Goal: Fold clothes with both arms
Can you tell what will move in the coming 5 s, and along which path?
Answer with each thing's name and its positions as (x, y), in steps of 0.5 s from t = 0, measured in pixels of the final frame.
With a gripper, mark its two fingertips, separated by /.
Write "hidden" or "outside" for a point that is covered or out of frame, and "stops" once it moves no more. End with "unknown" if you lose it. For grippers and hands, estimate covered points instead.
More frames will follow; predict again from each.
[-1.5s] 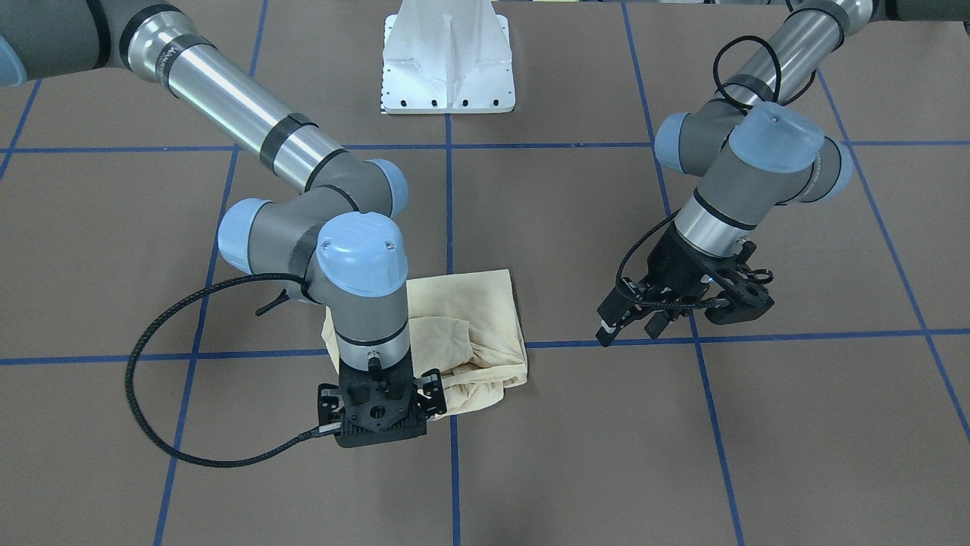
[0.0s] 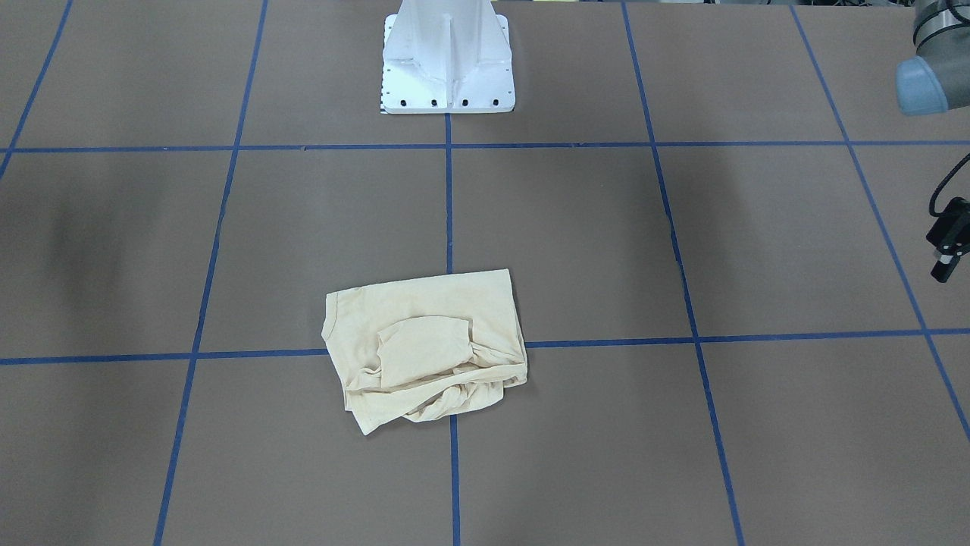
robot's left gripper: outside/(940, 280) outside/(965, 274) outside outside outside stops

